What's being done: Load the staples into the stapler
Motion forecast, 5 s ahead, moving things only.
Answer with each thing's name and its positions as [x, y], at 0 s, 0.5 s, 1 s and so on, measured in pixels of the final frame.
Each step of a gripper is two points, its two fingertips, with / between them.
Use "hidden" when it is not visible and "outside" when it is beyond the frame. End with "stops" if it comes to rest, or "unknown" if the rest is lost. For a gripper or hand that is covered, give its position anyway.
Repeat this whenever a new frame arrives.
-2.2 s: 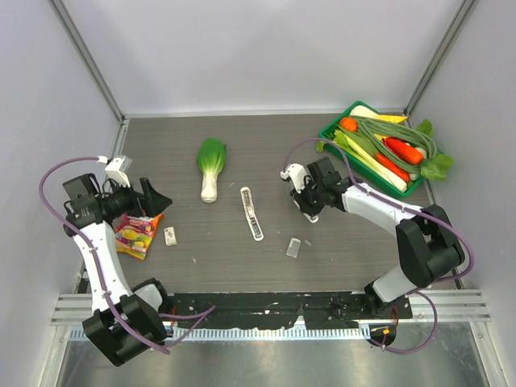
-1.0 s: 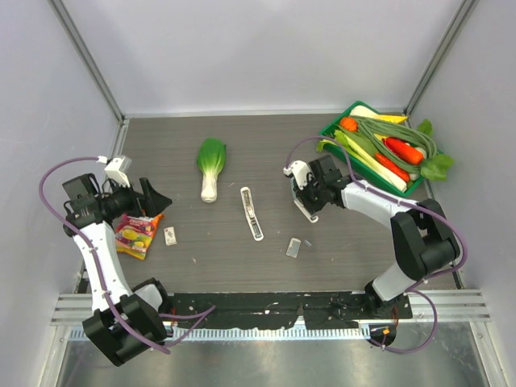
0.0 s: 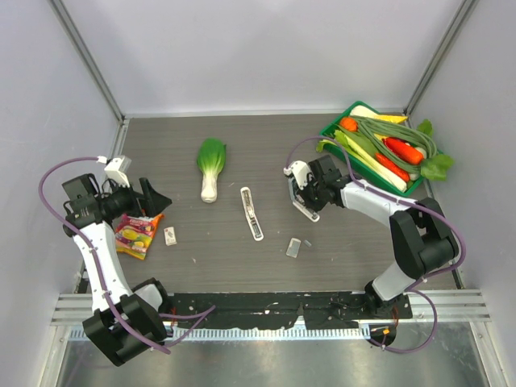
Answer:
robot's right gripper: [308, 206]/[308, 205] [309, 202]/[309, 202] [307, 203]/[309, 201] [311, 209]/[316, 204] [310, 214]/[313, 210] [308, 218]/[311, 214] [308, 214]/[309, 214] [310, 184]/[311, 183] [304, 188]/[304, 188] [299, 194]/[299, 193] [297, 220]/[298, 219]

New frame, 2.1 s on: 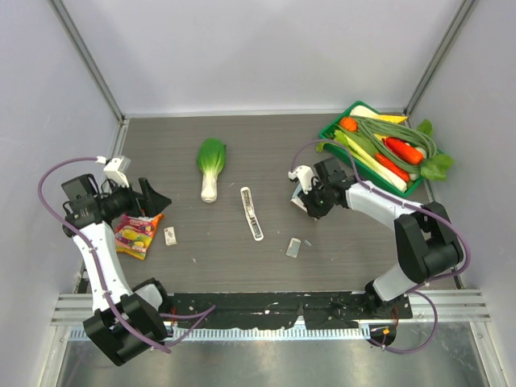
robot's left gripper: [149, 197]/[170, 199] [149, 197]/[170, 199] [149, 197]/[170, 199] [149, 197]/[170, 199] [149, 197]/[170, 199] [149, 197]/[170, 199] [148, 198]/[170, 199] [148, 197]/[169, 199] [148, 197]/[169, 199] [202, 144]/[222, 158] [268, 147]/[285, 168]
robot's right gripper: [310, 215]/[313, 211] [308, 217]/[311, 214] [308, 213]/[309, 212] [311, 178]/[311, 177] [303, 191]/[304, 191] [300, 200]/[300, 200] [297, 205]/[297, 204] [293, 207]/[294, 206] [317, 203]/[317, 201] [313, 207]/[312, 206] [307, 205]/[307, 205]

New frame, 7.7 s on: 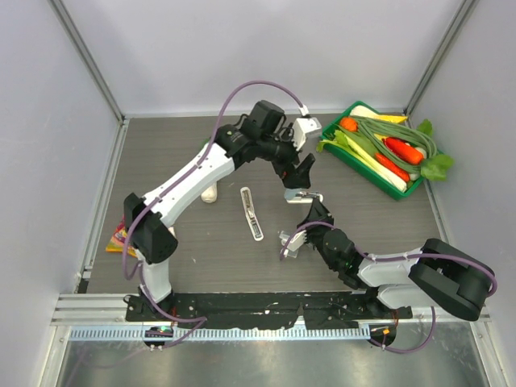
light blue and white stapler: [301, 194] [295, 191] [290, 187] [285, 184] [281, 182] [281, 183] [284, 186] [285, 190] [285, 195] stops
robot's left gripper: [300, 164]/[311, 186] [305, 181]/[308, 188] [292, 166]/[297, 172] [282, 162]/[289, 165] [275, 159]/[282, 158] [276, 162]/[283, 160] [283, 162]/[289, 160] [286, 170]/[293, 168] [289, 175]/[296, 173] [292, 175]/[299, 172] [289, 180]/[299, 177]
robot's right gripper: [314, 199]/[314, 199] [314, 200]/[314, 199] [308, 192]/[309, 190] [299, 200]/[299, 198] [297, 199]/[298, 198] [293, 203]/[294, 202] [295, 203]/[296, 202] [294, 209]/[295, 208] stops

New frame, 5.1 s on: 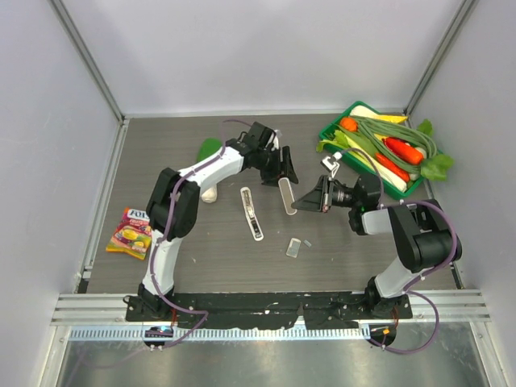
light blue and white stapler: [287, 196] [296, 188] [305, 178] [308, 181] [305, 194] [306, 202] [311, 204] [314, 205] [314, 204] [313, 201] [300, 187]
robot's left gripper: [284, 186]/[298, 181] [275, 182]/[295, 178] [235, 152]/[257, 151] [239, 152]/[260, 152] [243, 154]/[264, 155] [277, 163]/[294, 172] [292, 180]/[303, 193] [308, 183]/[318, 201] [312, 195]/[320, 210] [316, 202]/[319, 207] [305, 169]/[309, 173]
robot's right gripper: [293, 205]/[293, 205] [299, 196]/[299, 196] [309, 189]/[309, 188] [308, 190]/[309, 189] [299, 207]/[299, 205] [320, 214]/[320, 212] [325, 210]/[325, 209] [325, 208]/[325, 207] [325, 207]/[324, 205] [325, 206]/[324, 205] [319, 192]/[319, 190]

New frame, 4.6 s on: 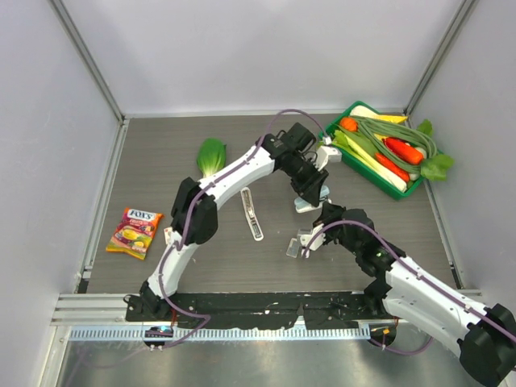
light blue and white stapler: [312, 200] [298, 184] [285, 172] [284, 185] [283, 195] [282, 192] [281, 189] [275, 173] [275, 168] [276, 168] [277, 174]
robot's left gripper: [314, 198]/[318, 203] [304, 169]/[308, 172] [284, 168]/[287, 173] [281, 183]/[282, 190] [285, 192]/[285, 200] [285, 192]/[286, 199] [284, 184]/[286, 191] [278, 157]/[282, 161] [276, 147]/[279, 149] [278, 156]/[281, 161] [280, 169]/[283, 174]
robot's right gripper: [324, 205]/[324, 203] [317, 193]/[318, 190] [310, 188]/[316, 175] [307, 184]/[310, 172] [297, 198]/[297, 185] [292, 198]/[292, 193] [291, 199]/[291, 194] [285, 192]/[286, 188] [284, 185]/[285, 182] [282, 178]/[284, 170] [278, 183]/[278, 173]

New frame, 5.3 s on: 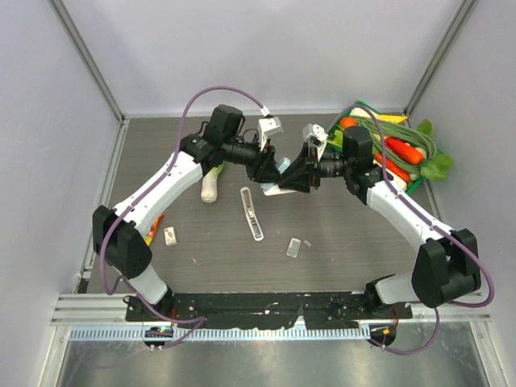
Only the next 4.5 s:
light blue and white stapler: [277, 178] [274, 173] [271, 166] [270, 160] [271, 162] [272, 165] [273, 167] [275, 167] [276, 170] [276, 176]
robot's left gripper: [281, 173]/[284, 180] [278, 171]/[281, 178] [271, 151]/[275, 155] [270, 142]/[274, 144] [271, 141]/[274, 145] [276, 150]/[279, 156] [278, 154]/[281, 160] [280, 159]/[283, 164] [282, 165]/[285, 171] [282, 172]/[284, 179]
robot's right gripper: [279, 185]/[279, 177] [279, 192]/[279, 187] [278, 181]/[279, 177] [279, 174]/[280, 171] [278, 174]/[279, 170] [276, 180]/[276, 174] [272, 184]/[272, 175] [272, 184]/[273, 174] [275, 181]/[274, 168] [276, 186]/[275, 176]

